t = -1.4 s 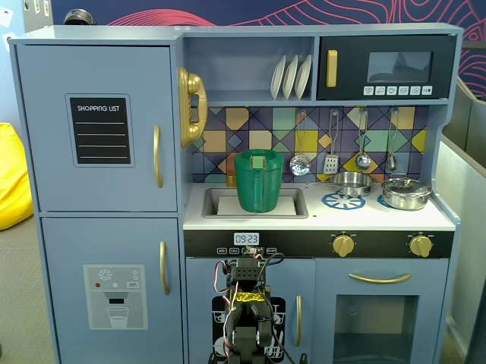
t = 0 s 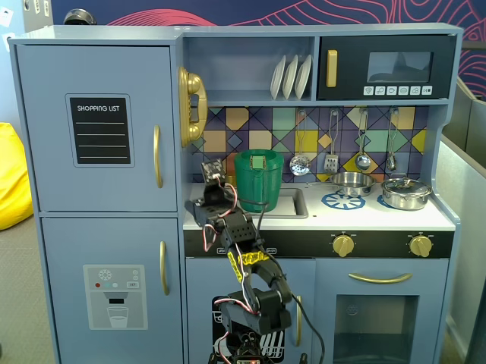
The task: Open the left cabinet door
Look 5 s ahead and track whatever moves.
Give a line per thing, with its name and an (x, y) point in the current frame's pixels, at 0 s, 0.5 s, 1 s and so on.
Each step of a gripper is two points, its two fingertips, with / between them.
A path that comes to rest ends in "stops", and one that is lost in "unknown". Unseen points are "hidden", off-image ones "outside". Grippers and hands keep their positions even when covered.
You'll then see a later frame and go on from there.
blue cabinet door with shopping list: (101, 130) (101, 130) (101, 130) (101, 130) (95, 135) (93, 136) (93, 136) (93, 136) (70, 144) stops
gripper: (204, 201)/(196, 203) (179, 166)/(169, 170) (171, 164)/(154, 171) (152, 160)/(135, 167) (122, 166)/(112, 176) (127, 173)/(119, 181) (188, 168)/(180, 173) (179, 164)/(173, 169) (116, 172)/(112, 177) (224, 202)/(220, 204) (258, 300)/(253, 299)

